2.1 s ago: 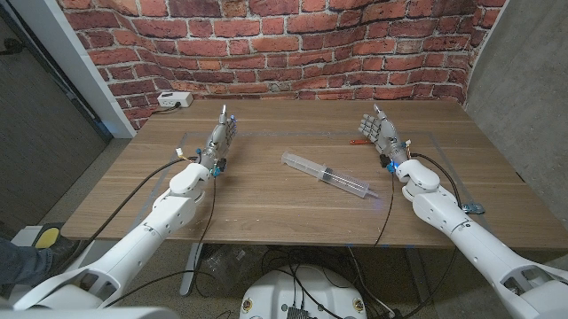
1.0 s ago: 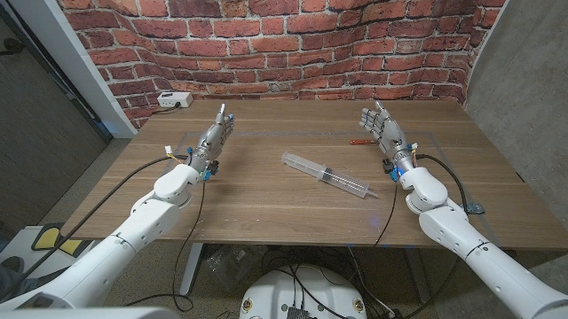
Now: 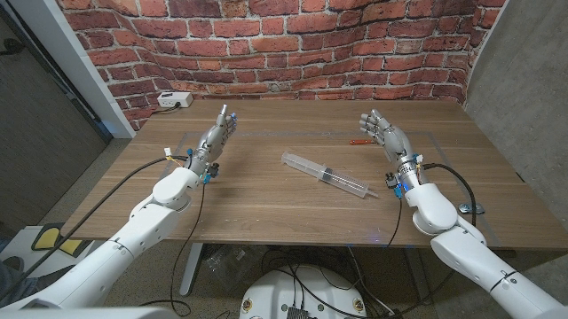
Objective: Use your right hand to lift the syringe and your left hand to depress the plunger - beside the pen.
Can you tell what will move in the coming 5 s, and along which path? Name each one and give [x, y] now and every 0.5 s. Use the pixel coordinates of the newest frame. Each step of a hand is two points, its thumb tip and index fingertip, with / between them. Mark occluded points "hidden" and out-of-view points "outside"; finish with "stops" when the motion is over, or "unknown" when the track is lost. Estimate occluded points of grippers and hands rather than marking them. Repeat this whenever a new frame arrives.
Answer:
left robot hand: [225, 105]/[233, 115] [223, 105]/[234, 114] [221, 101]/[231, 111] [219, 99]/[229, 108] [221, 97]/[231, 105] [223, 97]/[234, 104] [224, 96]/[235, 103] [223, 95]/[234, 103] [221, 95]/[232, 103] stops
right robot hand: [374, 111]/[362, 116] [370, 116]/[364, 117] [365, 120]/[364, 117] [351, 125]/[358, 116] [339, 133]/[351, 119] [331, 145]/[346, 125] [328, 155]/[341, 135] [326, 163]/[339, 143] [324, 171]/[339, 151] [324, 175]/[340, 157] [326, 178]/[341, 161]

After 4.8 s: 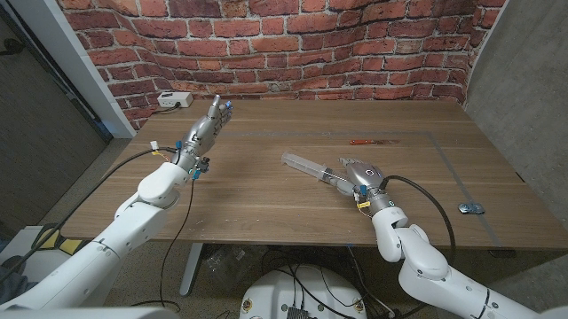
large clear plastic syringe: [328, 175] [328, 175] [328, 175] [327, 175] [326, 175] [324, 175] [324, 174] [324, 172] [324, 165] [324, 157] [321, 149]
left robot hand: [217, 96]/[229, 104] [216, 96]/[228, 105] [216, 98]/[228, 107] [217, 100]/[229, 109] [218, 101]/[230, 110] [218, 101]/[230, 110] [218, 99]/[231, 109] [220, 98]/[232, 108] [222, 97]/[233, 107] [223, 93]/[234, 103] [228, 86]/[239, 96]
right robot hand: [325, 176]/[341, 159] [328, 181]/[341, 163] [331, 185]/[341, 166] [333, 189]/[341, 169] [332, 188]/[339, 170] [331, 187]/[337, 170] [329, 186]/[335, 169] [328, 183]/[336, 166] [328, 176]/[336, 159] [328, 169]/[336, 153] [326, 163]/[335, 146]

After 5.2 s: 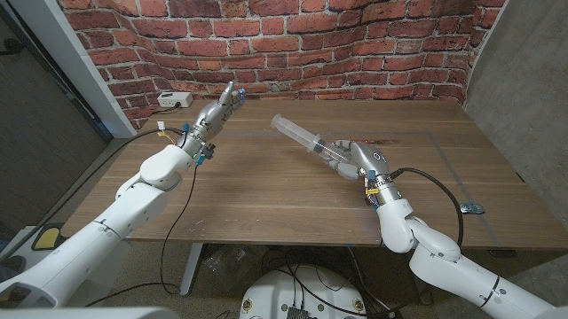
large clear plastic syringe: [319, 146] [314, 139] [309, 136] [307, 136] [305, 135] [303, 134] [302, 132] [302, 131] [303, 130] [305, 129] [308, 129]
left robot hand: [232, 82]/[242, 91] [240, 74]/[251, 82] [248, 70]/[259, 78] [251, 70]/[264, 78] [255, 71]/[268, 79] [259, 71]/[272, 79] [262, 71]/[276, 78] [266, 70]/[280, 78] [270, 70]/[284, 78] [275, 71]/[290, 79] [282, 73]/[296, 81]
right robot hand: [325, 160]/[334, 144] [324, 157]/[328, 136] [319, 154]/[323, 134] [318, 153]/[321, 133] [316, 152]/[319, 132] [314, 152]/[317, 131] [312, 149]/[315, 129] [310, 146]/[312, 126] [309, 144]/[311, 124] stops

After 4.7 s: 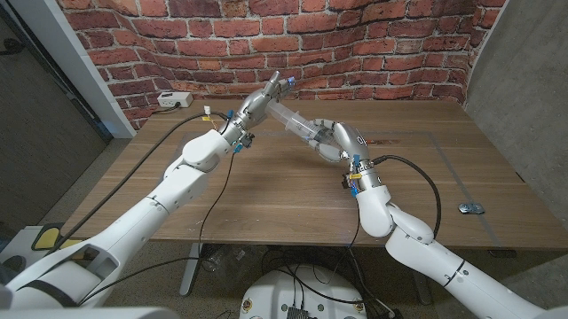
large clear plastic syringe: [306, 129] [309, 129] [313, 130] [316, 130] [319, 130] [319, 131] [319, 132] [320, 133] [321, 135] [324, 134] [329, 133]
left robot hand: [278, 72]/[292, 80] [284, 74]/[299, 81] [291, 77]/[304, 84] [298, 79]/[311, 87] [301, 79]/[315, 88] [301, 80]/[315, 89] [301, 82]/[315, 90] [295, 81]/[308, 89] [287, 81]/[300, 88] [276, 80]/[289, 87] [267, 81]/[280, 88]
right robot hand: [310, 142]/[311, 122] [310, 140]/[313, 121] [311, 139]/[314, 120] [311, 138]/[315, 118] [313, 137]/[316, 117] [314, 138]/[317, 118] [314, 139]/[318, 119] [315, 140]/[318, 119] [316, 141]/[319, 120] [319, 140]/[323, 121] [324, 139]/[328, 120]

